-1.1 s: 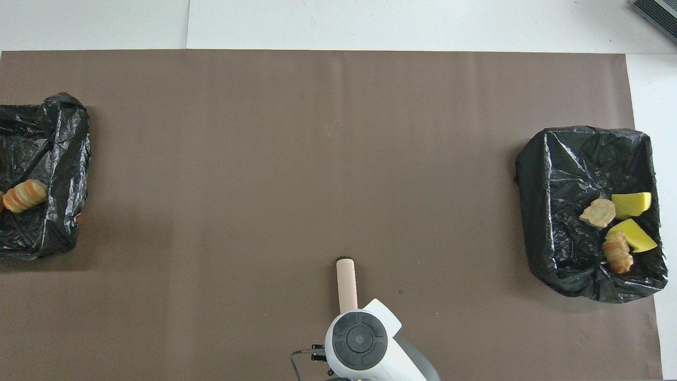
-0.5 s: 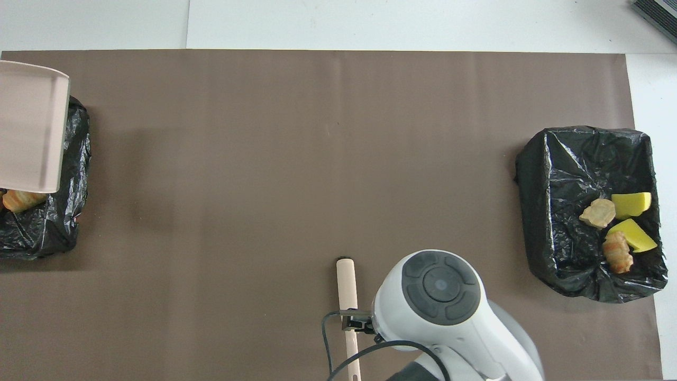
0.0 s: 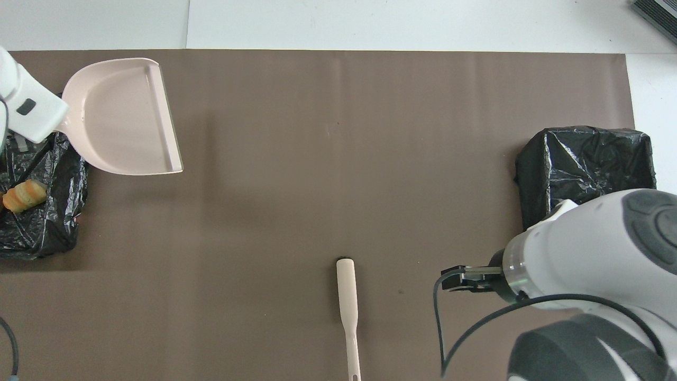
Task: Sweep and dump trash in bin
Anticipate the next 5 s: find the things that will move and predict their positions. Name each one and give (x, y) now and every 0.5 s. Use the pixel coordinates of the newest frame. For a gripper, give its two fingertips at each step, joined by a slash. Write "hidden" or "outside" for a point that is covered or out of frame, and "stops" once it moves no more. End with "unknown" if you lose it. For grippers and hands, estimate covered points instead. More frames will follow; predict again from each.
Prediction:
pale pink dustpan: (111, 119) (230, 130) (305, 146) (341, 150) (349, 150) stops
robot's left gripper: (36, 135)/(33, 117) (185, 161)/(175, 149) (297, 188)/(284, 183) (357, 190)/(344, 189) (355, 187)/(341, 187) (332, 170)/(290, 170) (239, 200)/(186, 196) (163, 222)/(98, 212) (126, 210)/(58, 200) (124, 206)/(56, 196) (120, 202)/(52, 193)
robot's right gripper: (504, 287)/(451, 285) (560, 260)/(504, 261) (601, 229)/(540, 227) (624, 197)/(562, 194) (658, 191)/(597, 190) (663, 191)/(602, 189) (666, 198)/(606, 195) (676, 205)/(615, 205) (676, 209)/(615, 209) stops

